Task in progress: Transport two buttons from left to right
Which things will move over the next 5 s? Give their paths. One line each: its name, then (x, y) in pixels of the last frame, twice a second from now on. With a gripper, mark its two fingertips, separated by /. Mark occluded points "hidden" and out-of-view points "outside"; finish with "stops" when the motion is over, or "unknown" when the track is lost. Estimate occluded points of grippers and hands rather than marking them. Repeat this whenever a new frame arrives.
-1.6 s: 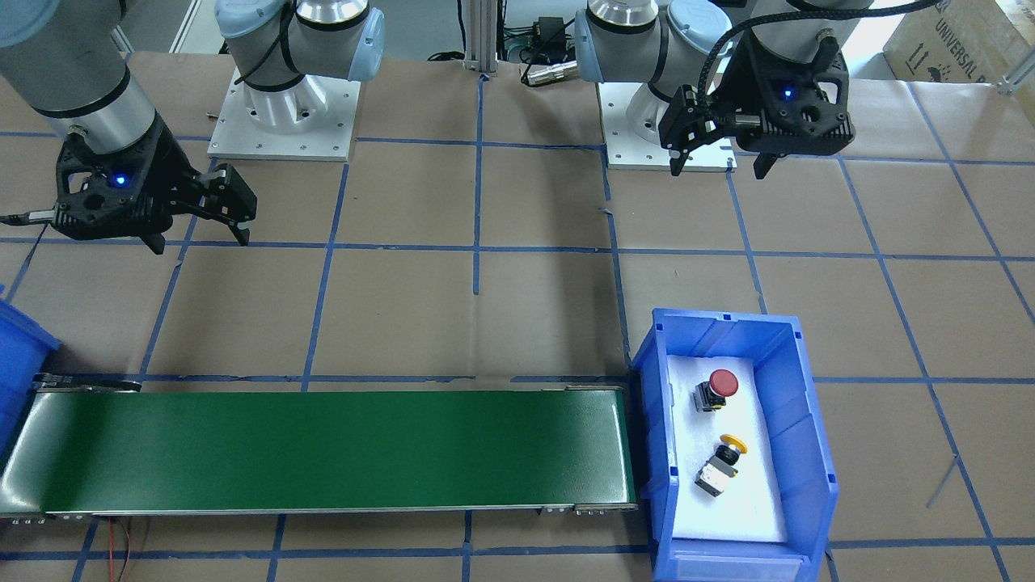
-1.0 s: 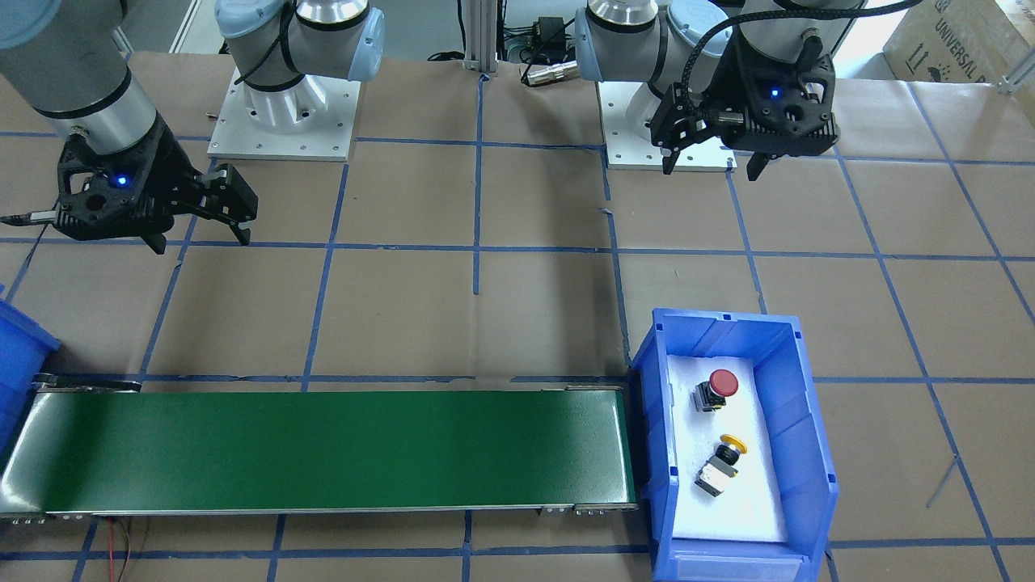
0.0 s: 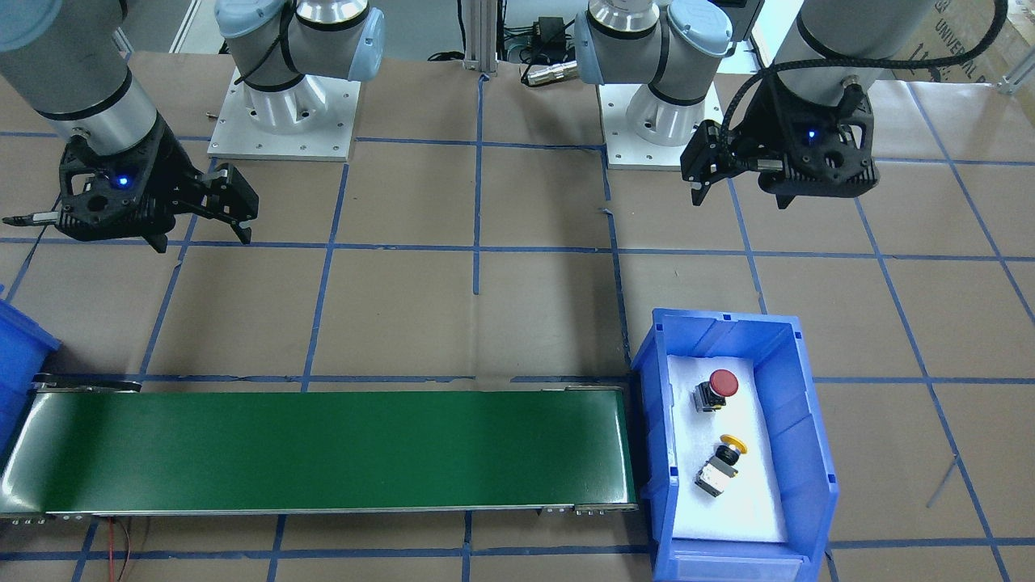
red push button: (716, 390) (716, 390) (716, 390) (716, 390) (716, 390) (716, 390) (717, 390) (723, 387) (730, 385) (728, 386) (682, 401)
robot's left gripper: (775, 210)/(698, 207) (766, 229)/(690, 226) (778, 310)/(702, 307) (764, 354)/(695, 353) (756, 378)/(691, 378) (752, 379)/(691, 380) (746, 380)/(689, 382) (732, 383)/(688, 384) (725, 389)/(703, 390) (746, 368)/(721, 369) (721, 351)/(694, 351)

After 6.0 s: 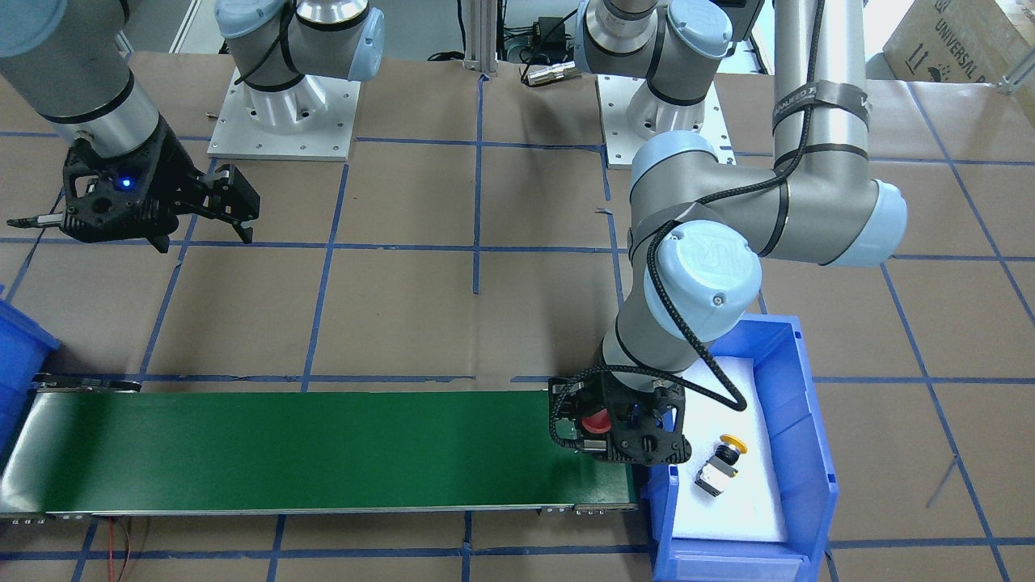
red push button: (593, 430) (587, 437) (580, 443) (574, 442) (567, 441) (560, 440) (550, 440) (540, 441) (528, 441) (517, 440) (506, 440)
robot's left gripper: (599, 426)/(573, 426) (595, 430)/(570, 430) (593, 432)/(568, 433) (601, 431)/(561, 432) (634, 389)/(562, 389) (733, 398)/(661, 389) (755, 436)/(684, 417) (758, 448)/(693, 423) (756, 453)/(693, 424) (746, 454)/(687, 423) (739, 466)/(684, 434)

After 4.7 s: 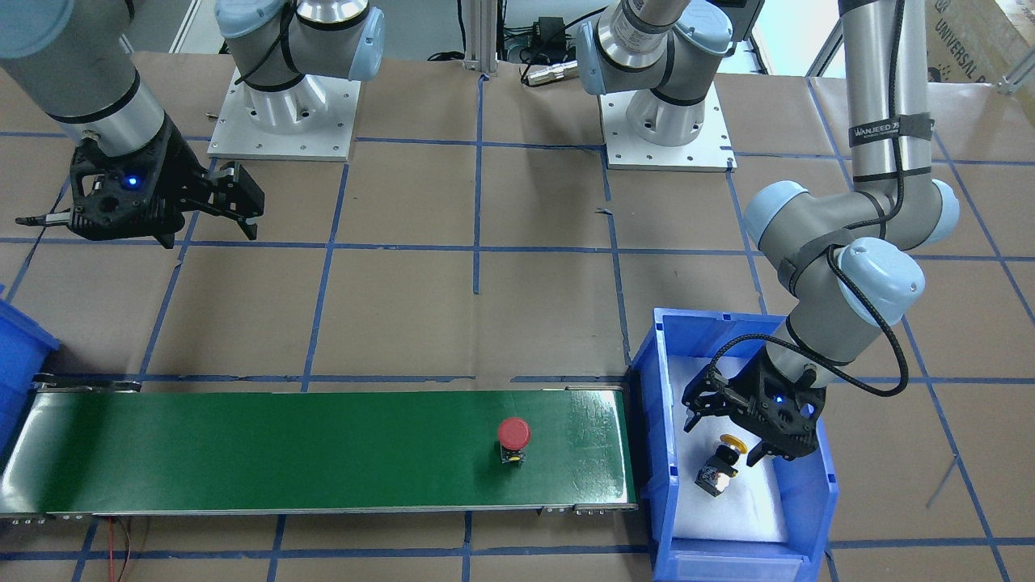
red push button: (513, 440) (502, 440) (491, 441) (480, 441) (469, 441) (459, 441) (448, 441) (437, 442) (426, 443) (416, 443) (405, 444)
yellow push button: (721, 464) (721, 464) (721, 464) (721, 464) (721, 459) (721, 452) (720, 446) (683, 426) (645, 407) (618, 403) (607, 418)
robot's left gripper: (745, 458)/(687, 427) (737, 469)/(683, 437) (747, 484)/(692, 451) (749, 480)/(695, 450) (744, 476)/(697, 450) (737, 473)/(709, 457) (734, 449)/(707, 437) (722, 423)/(694, 414) (686, 408)/(655, 399) (614, 388)/(583, 382) (626, 422)/(594, 420)
robot's right gripper: (253, 236)/(177, 244) (256, 226)/(182, 234) (257, 242)/(178, 250) (321, 281)/(237, 293) (352, 303)/(269, 314) (402, 341)/(321, 351) (426, 358)/(348, 366) (438, 377)/(363, 385) (436, 394)/(364, 400) (434, 412)/(363, 417) (429, 423)/(357, 428)

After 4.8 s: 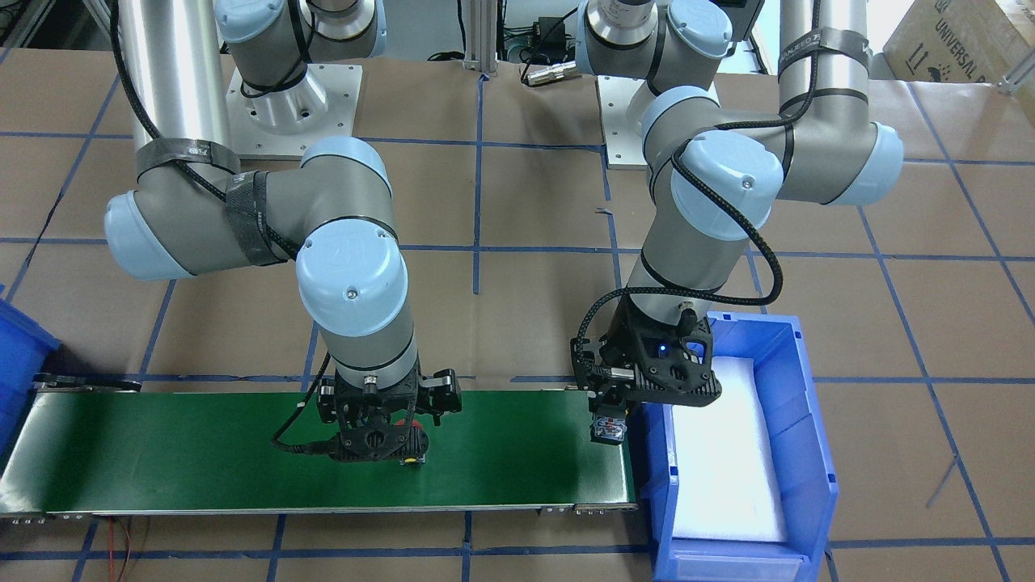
red push button: (409, 443) (397, 446) (384, 448) (371, 448) hidden hidden hidden hidden hidden hidden hidden
yellow push button: (610, 414) (600, 426) (593, 435) (591, 433) (591, 434) (591, 434) (590, 435) (585, 434) (580, 433) (574, 432) (565, 432)
robot's left gripper: (625, 409)/(593, 406) (620, 433)/(590, 433) (604, 428)/(575, 429) (602, 427)/(573, 428) (606, 429)/(577, 431) (604, 429)/(575, 430) (604, 431)/(575, 432) (604, 431)/(575, 432) (626, 421)/(563, 423) (669, 329)/(596, 331) (734, 217)/(658, 220)
robot's right gripper: (433, 419)/(361, 424) (420, 430)/(348, 435) (397, 441)/(350, 443) (385, 445)/(353, 446) (299, 422)/(264, 422) (81, 368)/(40, 371) outside outside outside outside outside

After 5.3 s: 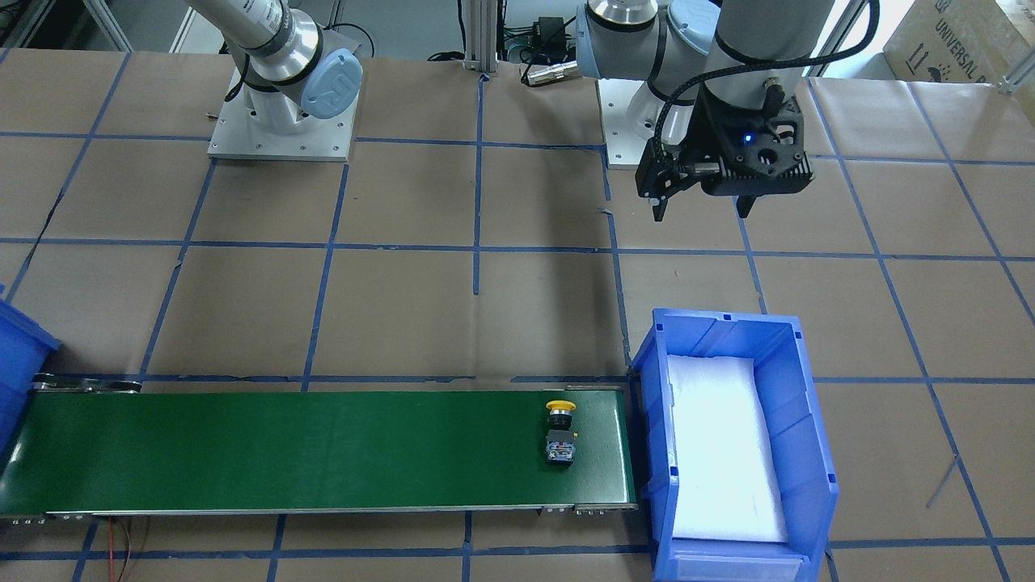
yellow push button: (560, 432) (548, 432) (537, 432) (526, 432) (516, 432) (505, 432) (495, 432) (485, 433) (474, 433) (464, 433) (453, 433)
robot's left gripper: (749, 200)/(672, 200) (753, 194)/(676, 191) (722, 206)/(644, 198) (739, 190)/(662, 186) (735, 203)/(659, 199) (738, 197)/(662, 193) (756, 197)/(681, 196) (748, 197)/(673, 194) (741, 198)/(665, 196) stops
robot's right gripper: outside outside (117, 347)/(31, 343) (225, 337)/(152, 327) (227, 332)/(155, 321) (232, 334)/(160, 323) (239, 326)/(168, 315) (256, 319)/(190, 302) (265, 317)/(198, 299) (262, 328)/(194, 310) (263, 336)/(194, 318)

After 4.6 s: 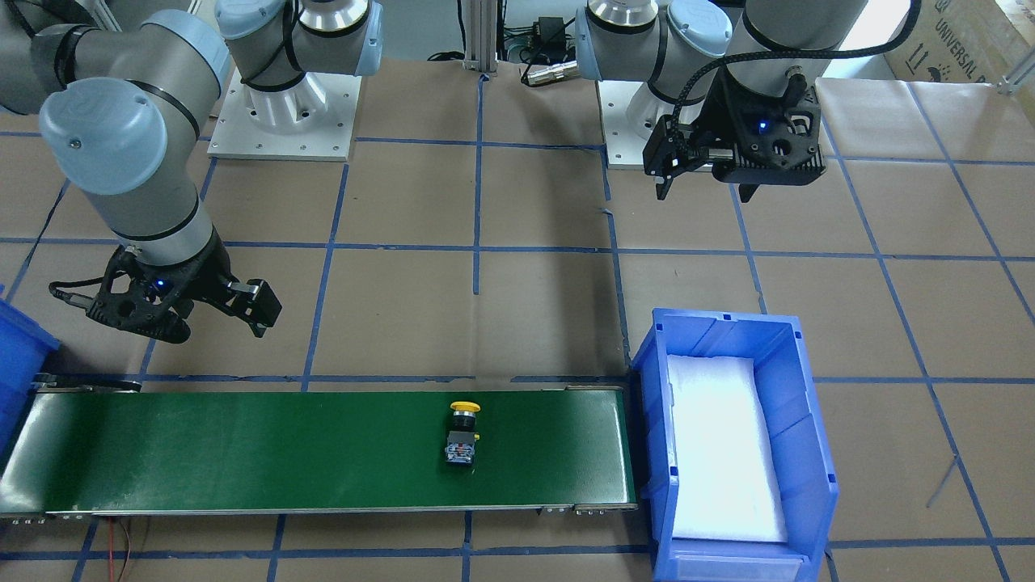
yellow push button: (463, 433) (452, 433) (441, 433) (430, 433) (419, 434) (407, 435) (392, 438) (376, 441) (337, 438) (235, 420) (81, 382)
robot's right gripper: (261, 330)/(193, 312) (264, 336)/(196, 319) (297, 348)/(227, 333) (347, 395)/(275, 380) (390, 432)/(320, 415) (417, 436)/(350, 421) (426, 427)/(360, 425) (413, 427)/(352, 430) (359, 442)/(329, 443) (248, 404)/(213, 406) (8, 347)/outside

